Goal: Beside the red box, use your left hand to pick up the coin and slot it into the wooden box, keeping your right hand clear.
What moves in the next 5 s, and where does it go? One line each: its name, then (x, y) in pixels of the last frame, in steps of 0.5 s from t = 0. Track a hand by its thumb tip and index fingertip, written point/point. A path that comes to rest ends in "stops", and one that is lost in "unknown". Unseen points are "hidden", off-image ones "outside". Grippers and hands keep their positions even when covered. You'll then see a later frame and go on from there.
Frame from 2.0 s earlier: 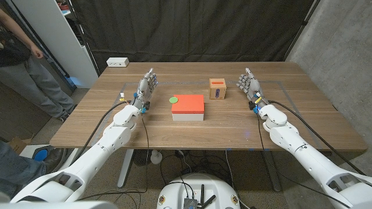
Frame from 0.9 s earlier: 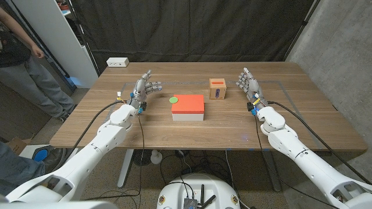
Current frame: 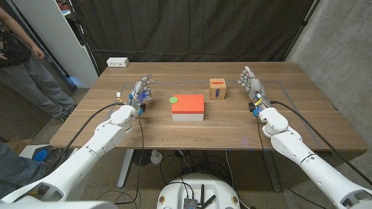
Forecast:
left robot hand: (152, 82)/(151, 75) (153, 84)/(151, 78) (154, 87)/(152, 83) (154, 90)/(152, 87) (152, 93)/(152, 91) (152, 96)/(151, 94) (151, 99)/(150, 96) (153, 100)/(152, 96) (156, 100)/(155, 96) (159, 100)/(159, 96) (163, 100)/(162, 96)

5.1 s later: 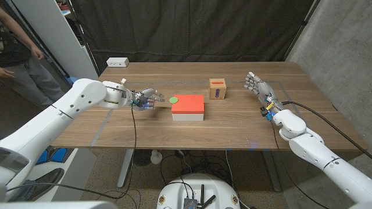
left robot hand: (164, 100)/(163, 96) (167, 101)/(165, 97) (169, 102)/(168, 98) (170, 102)/(170, 99) (171, 102)/(171, 99) (171, 102)/(171, 99) (171, 103)/(171, 99) (170, 102)/(171, 99) (171, 101)/(171, 99) stops

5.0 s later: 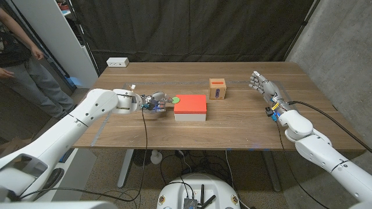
green coin: (176, 100) (174, 99) (173, 98) (172, 96) (171, 92) (170, 87) (169, 81) (171, 74) (174, 68) (176, 64) (179, 60)
left robot hand: (173, 100)/(172, 100) (172, 99)/(171, 100) (171, 98)/(170, 99) (170, 96)/(169, 97) (169, 93)/(167, 93) (167, 87)/(166, 88) (166, 81)/(165, 82) (168, 75)/(167, 75) (170, 67)/(169, 68) (173, 63)/(173, 63) (176, 59)/(176, 58)
right robot hand: (255, 72)/(252, 75) (254, 72)/(252, 75) (254, 72)/(252, 75) (253, 72)/(252, 75) (253, 73)/(252, 75) (254, 74)/(253, 76) (255, 75)/(254, 77) (257, 76)/(255, 79) (260, 77)/(257, 80) stops

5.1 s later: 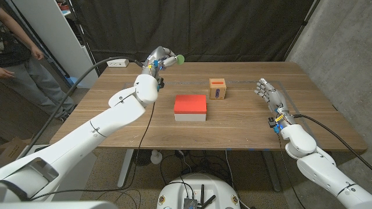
green coin: (180, 59) (184, 58) (189, 56) (193, 56) (197, 56) (202, 57) (205, 59) (208, 63) (210, 67) (213, 70) (214, 73)
left robot hand: (177, 59)/(176, 57) (181, 57)/(181, 55) (187, 56)/(186, 54) (192, 56)/(190, 54) (196, 56)/(195, 54) (201, 56)/(200, 54) (204, 58)/(203, 55) (207, 61)/(206, 58) (210, 65)/(210, 62) (213, 68)/(212, 66) (215, 71)/(214, 69)
right robot hand: (262, 79)/(260, 81) (263, 79)/(260, 81) (264, 80)/(261, 82) (265, 80)/(262, 82) (266, 81)/(264, 83) (267, 81)/(265, 83) (269, 82)/(266, 83) (270, 82)/(267, 84) stops

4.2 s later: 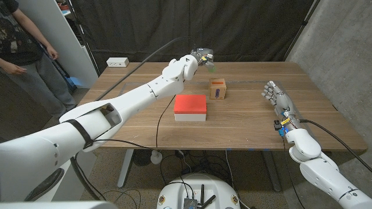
green coin: (212, 69) (213, 71) (215, 74) (216, 77) (217, 78) (217, 79) stops
left robot hand: (212, 66)/(211, 64) (214, 69)/(213, 67) (216, 72)/(215, 70) (218, 74)/(216, 72) (218, 76)/(217, 74) (218, 77)/(217, 75) (218, 77)/(217, 75) (219, 77)/(217, 76) stops

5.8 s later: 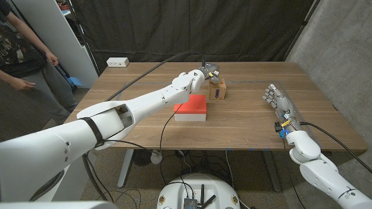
left robot hand: (219, 82)/(218, 78) (219, 82)/(219, 78) (219, 82)/(219, 78) (219, 82)/(219, 77) (219, 82)/(219, 77) (219, 81)/(219, 77) (219, 77)/(218, 73) (217, 73)/(216, 69) (213, 69)/(212, 66) (204, 67)/(206, 64) (198, 67)/(201, 64)
right robot hand: (271, 85)/(269, 87) (271, 85)/(269, 88) (271, 85)/(269, 87) (271, 85)/(268, 87) (271, 85)/(268, 87) (270, 84)/(268, 87) (269, 84)/(267, 86) (268, 83)/(266, 85) (266, 82)/(264, 85) (262, 82)/(260, 84) (260, 82)/(258, 85)

